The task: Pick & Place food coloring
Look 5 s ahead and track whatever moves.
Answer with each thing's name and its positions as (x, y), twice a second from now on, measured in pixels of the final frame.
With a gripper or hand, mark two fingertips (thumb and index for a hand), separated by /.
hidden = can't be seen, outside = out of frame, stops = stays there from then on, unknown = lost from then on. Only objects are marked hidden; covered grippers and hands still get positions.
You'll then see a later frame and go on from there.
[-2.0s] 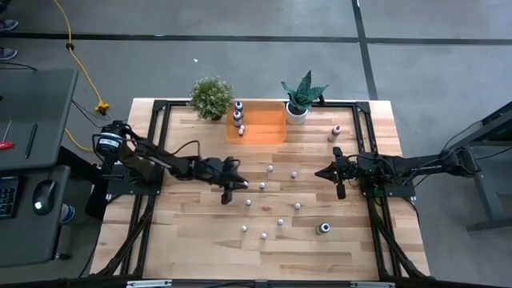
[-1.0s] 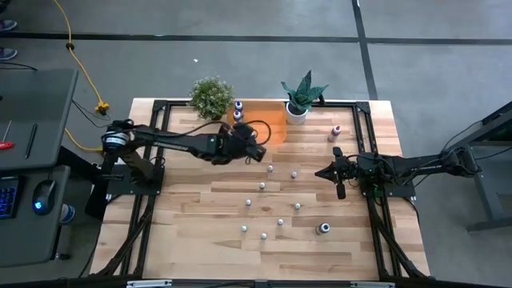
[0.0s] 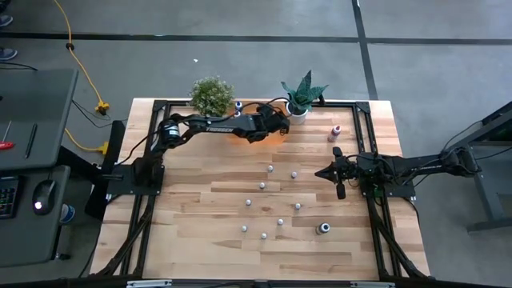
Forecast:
robot's left gripper: (270, 116)/(272, 116) (267, 112)/(270, 112) (267, 114)/(270, 114) (269, 118)/(272, 118) (270, 121)/(273, 121) (270, 121)/(275, 123) (270, 118)/(275, 120) (276, 113)/(281, 116) (281, 107)/(287, 111) (282, 135)/(284, 142) (261, 163)/(260, 170)

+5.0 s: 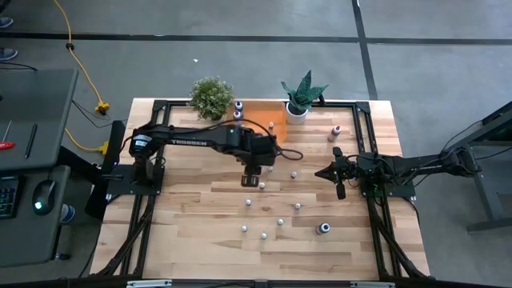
robot's left gripper: (261, 163)/(260, 170) (249, 176)/(247, 182) (240, 188)/(238, 195) (243, 194)/(241, 200) (245, 192)/(243, 198) (248, 191)/(242, 203) (251, 195)/(245, 207) (249, 192)/(244, 204) (251, 193)/(246, 205) (251, 195)/(246, 207) (251, 198)/(247, 207)

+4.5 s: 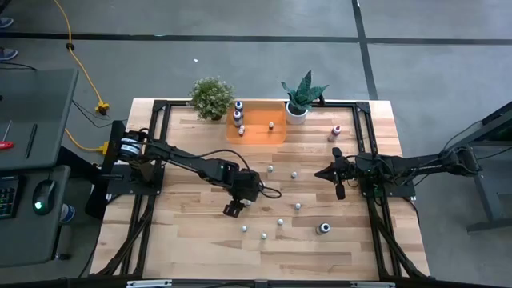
small white-capped food coloring bottle: (248, 202) (248, 202) (248, 202) (248, 202) (248, 202) (248, 202) (248, 202) hidden hidden hidden (269, 171)
robot's left gripper: (251, 195)/(246, 207) (251, 198)/(247, 207) (250, 199)/(248, 205) (250, 201)/(249, 204) (250, 200)/(250, 202) (250, 200)/(250, 201) (250, 199)/(250, 200) (253, 192)/(253, 193) (249, 169)/(249, 170) (245, 158)/(245, 159) (269, 167)/(269, 168)

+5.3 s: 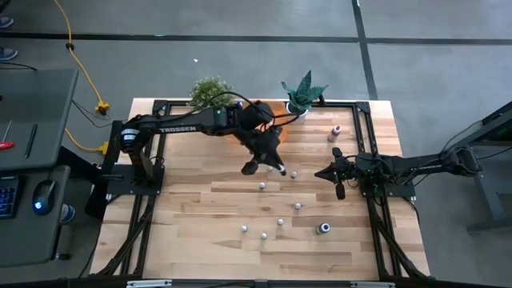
small white-capped food coloring bottle: (282, 170) (278, 129) hidden hidden hidden hidden hidden hidden hidden hidden hidden
hand on the left: outside outside outside outside outside (218, 283)/(230, 266) (219, 282)/(232, 264) (219, 281)/(233, 261) (220, 280)/(232, 259) (231, 285)/(242, 267) outside
hand on the right: outside outside outside (254, 286)/(260, 283) (248, 278)/(253, 273) (242, 269)/(246, 263) (243, 267)/(248, 261) (243, 265)/(249, 260) (244, 266)/(249, 261) (252, 281)/(258, 275) outside
robot's left gripper: (282, 166)/(281, 167) (277, 125)/(278, 126) (258, 106)/(259, 107) (259, 120)/(260, 121) (256, 117)/(256, 117) (254, 117)/(254, 118) (255, 117)/(255, 118) (255, 116)/(255, 120) (254, 112)/(253, 118) (264, 101)/(264, 108) (274, 119)/(272, 127)

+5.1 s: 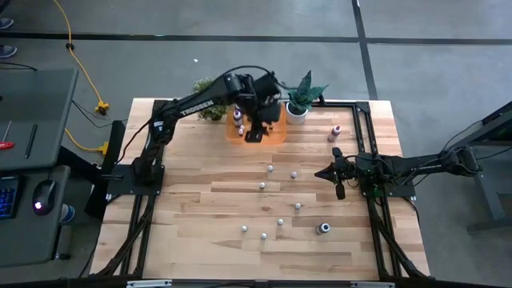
robot's left gripper: (271, 126)/(268, 135) (268, 154)/(264, 164) (269, 158)/(268, 169) (270, 161)/(269, 171) (271, 162)/(270, 172) (272, 161)/(271, 172) (271, 163)/(270, 171) (271, 165)/(270, 169) (271, 167)/(271, 168) (269, 163)/(270, 165) (270, 145)/(271, 146)

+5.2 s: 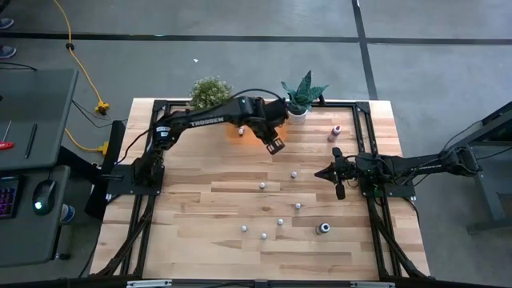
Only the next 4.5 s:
robot's left gripper: (272, 137)/(273, 138) (267, 117)/(268, 119) (274, 111)/(274, 113) (268, 104)/(269, 105) (259, 109)/(260, 110) (251, 115)/(252, 116) (247, 128)/(249, 128) (244, 130)/(245, 131) (244, 134)/(245, 134) (245, 134)/(246, 135)

